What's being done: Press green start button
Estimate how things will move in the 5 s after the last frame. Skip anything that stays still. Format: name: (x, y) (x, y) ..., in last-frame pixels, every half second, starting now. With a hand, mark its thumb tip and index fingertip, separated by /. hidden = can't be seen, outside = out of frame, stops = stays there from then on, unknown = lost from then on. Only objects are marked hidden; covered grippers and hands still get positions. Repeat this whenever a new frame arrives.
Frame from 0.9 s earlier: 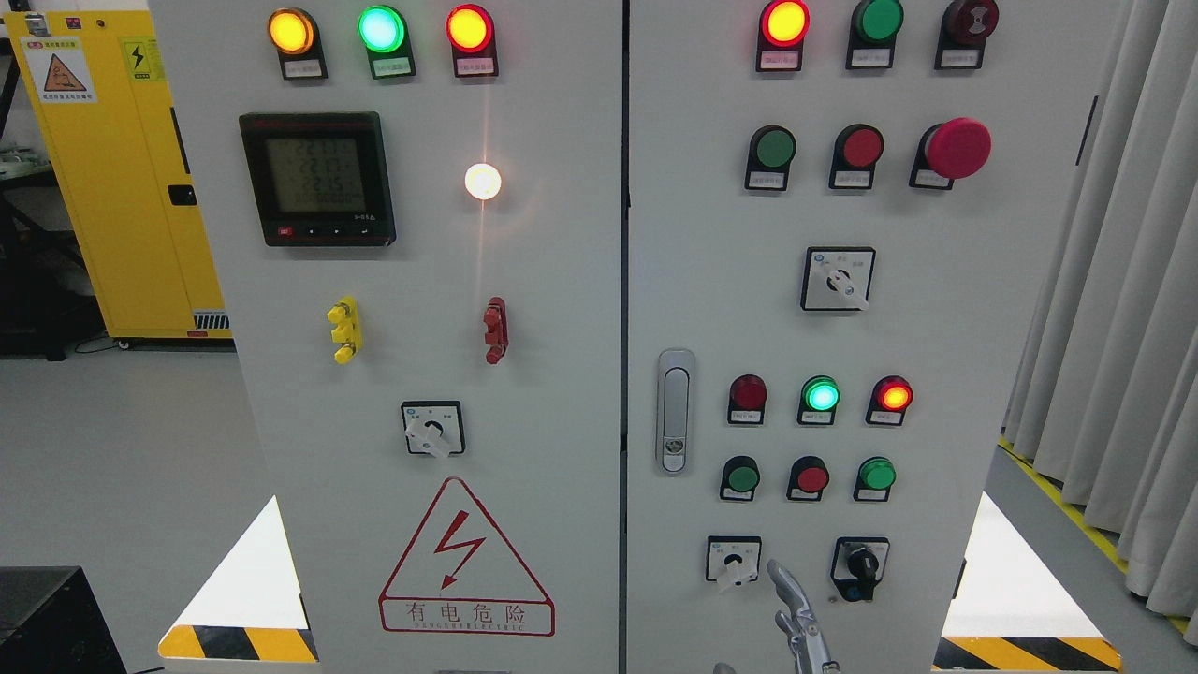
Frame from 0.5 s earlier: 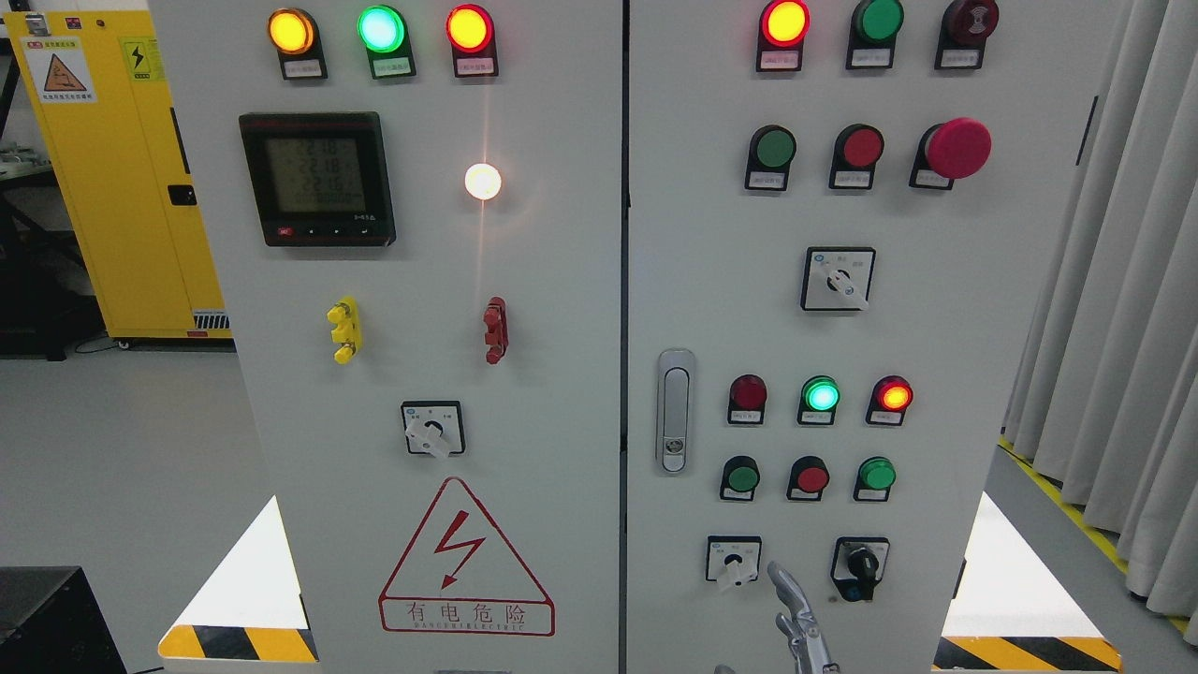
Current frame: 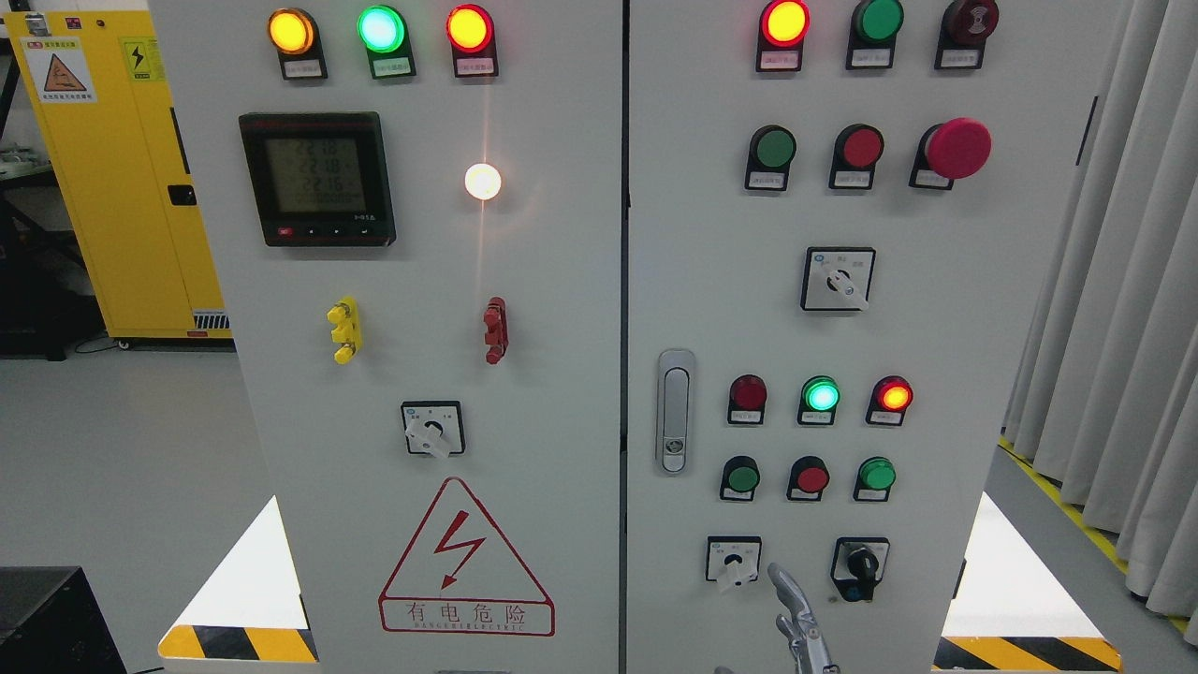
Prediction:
robot hand: (721, 670)/(771, 565) (714, 672)/(763, 582) (707, 672)/(753, 591) (697, 664)/(735, 570) (687, 655)/(717, 549) (720, 620)/(739, 518) (734, 588)/(739, 489) (734, 578)/(737, 482) (734, 572)/(740, 481) stops

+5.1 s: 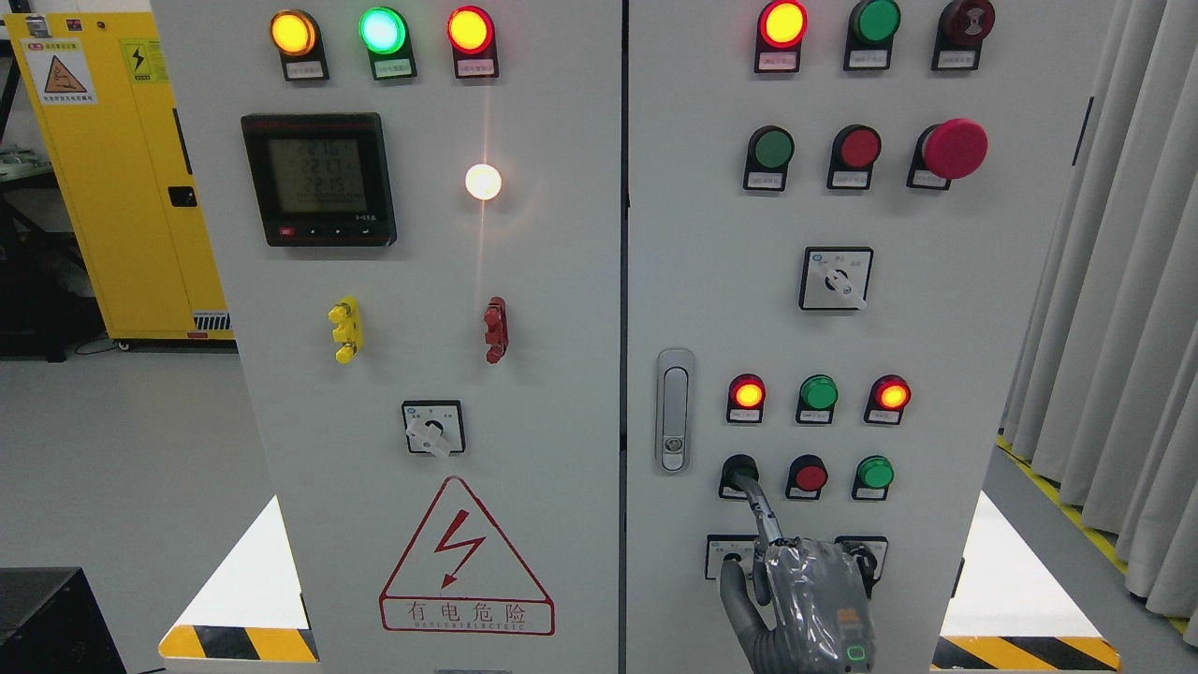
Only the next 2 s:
robot hand: (730, 564)/(737, 476) (732, 562)/(741, 477) (739, 569)/(752, 481) (737, 575)/(757, 485) (741, 594)/(775, 504)

